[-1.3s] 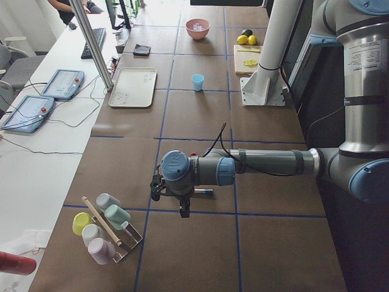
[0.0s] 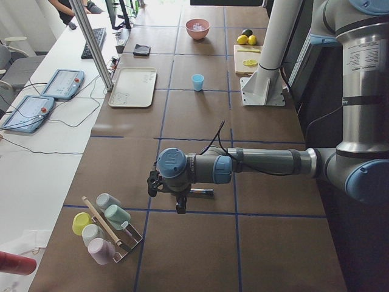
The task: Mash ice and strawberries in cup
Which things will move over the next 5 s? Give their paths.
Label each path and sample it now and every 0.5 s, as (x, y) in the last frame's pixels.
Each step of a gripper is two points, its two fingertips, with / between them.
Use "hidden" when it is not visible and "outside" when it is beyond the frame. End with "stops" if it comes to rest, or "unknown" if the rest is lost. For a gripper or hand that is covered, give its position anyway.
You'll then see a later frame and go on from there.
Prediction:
robot's left gripper: (184, 208)/(185, 186) (182, 204)/(183, 182) (180, 201)/(181, 180) (180, 200)/(181, 179) (179, 199)/(181, 178) (179, 199)/(181, 177) (179, 198)/(181, 177) (178, 198)/(180, 177) (178, 198)/(180, 177) (176, 197)/(178, 175) (174, 195)/(177, 174)
robot's right gripper: (196, 3)/outside (193, 1)/outside (191, 6)/(192, 2) (194, 17)/(195, 13) (197, 24)/(198, 20) (199, 28)/(200, 24) (199, 30)/(201, 25) (200, 31)/(201, 27) (200, 32)/(201, 27) (200, 31)/(201, 29) (198, 22)/(198, 21)

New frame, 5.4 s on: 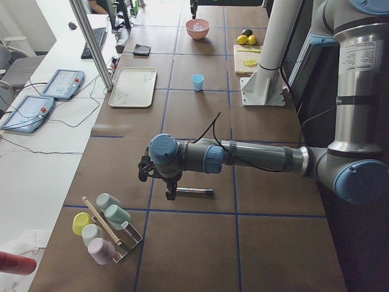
robot's left gripper: (174, 195)/(177, 174) (175, 196)/(177, 174) (175, 196)/(177, 175) (175, 196)/(177, 175) (175, 196)/(177, 175) (175, 196)/(177, 174) (174, 195)/(176, 174) (173, 194)/(176, 173) (171, 193)/(174, 171) (168, 190)/(172, 169) (168, 189)/(171, 168)
robot's right gripper: (194, 21)/(194, 20) (191, 37)/(192, 36) (191, 64)/(192, 62) (192, 76)/(193, 74) (196, 76)/(197, 74) (197, 77)/(198, 74) (195, 78)/(198, 70) (194, 74)/(197, 65) (191, 53)/(194, 46) (189, 25)/(190, 20) (193, 14)/(193, 8)

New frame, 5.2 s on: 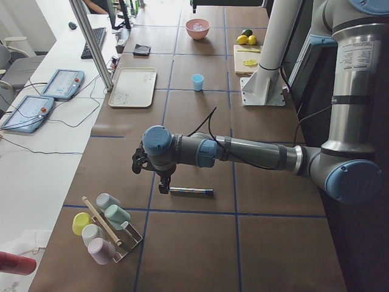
robot's right gripper: (194, 14)/(193, 8) (195, 20)/(193, 14) (196, 25)/(195, 20) (198, 26)/(197, 21) (199, 28)/(197, 23) (199, 28)/(198, 25) (198, 28)/(198, 26) (201, 24)/(201, 22) (201, 16)/(201, 14) (193, 25)/(193, 24) (196, 55)/(196, 53)

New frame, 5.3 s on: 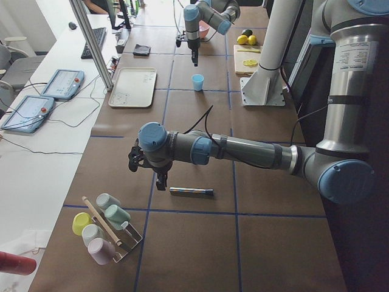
robot's right gripper: (196, 67)/(196, 65) (198, 74)/(198, 72) (196, 78)/(196, 76) (196, 79)/(196, 76) (195, 80)/(196, 73) (189, 67)/(191, 59) (186, 37)/(187, 30) (187, 22)/(187, 15) (190, 23)/(189, 16) (193, 26)/(191, 20) (194, 28)/(193, 21)

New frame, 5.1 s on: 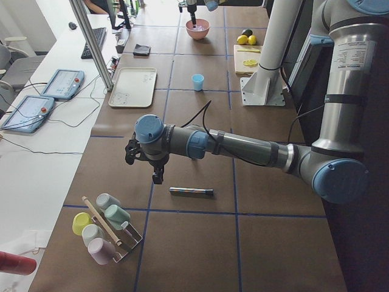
robot's right gripper: (195, 29)/(193, 22) (195, 30)/(194, 24) (197, 31)/(195, 25) (196, 30)/(195, 25) (196, 29)/(194, 24) (195, 28)/(195, 27) (193, 16)/(193, 15) (187, 21)/(187, 19) (190, 47)/(191, 45) (197, 70)/(198, 68) (197, 76)/(197, 74)

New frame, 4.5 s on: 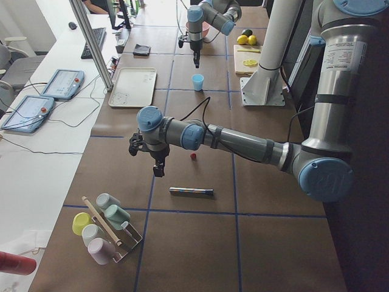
red strawberry: (193, 156) (193, 156) (193, 156) (193, 156) (193, 156) (193, 156) (193, 156) (193, 156) (193, 156) (195, 149) (196, 142)
robot's left gripper: (163, 175)/(167, 157) (163, 174)/(167, 156) (164, 173)/(168, 155) (165, 172)/(169, 154) (173, 160)/(175, 145) (184, 154)/(184, 140) (189, 156)/(189, 143) (192, 160)/(191, 146) (193, 162)/(192, 149) (193, 161)/(193, 151) (195, 151)/(195, 147)
robot's right gripper: (197, 69)/(197, 67) (197, 76)/(198, 74) (196, 77)/(197, 74) (196, 77)/(197, 71) (187, 68)/(190, 60) (181, 49)/(182, 42) (177, 32)/(177, 26) (177, 27)/(176, 20) stops

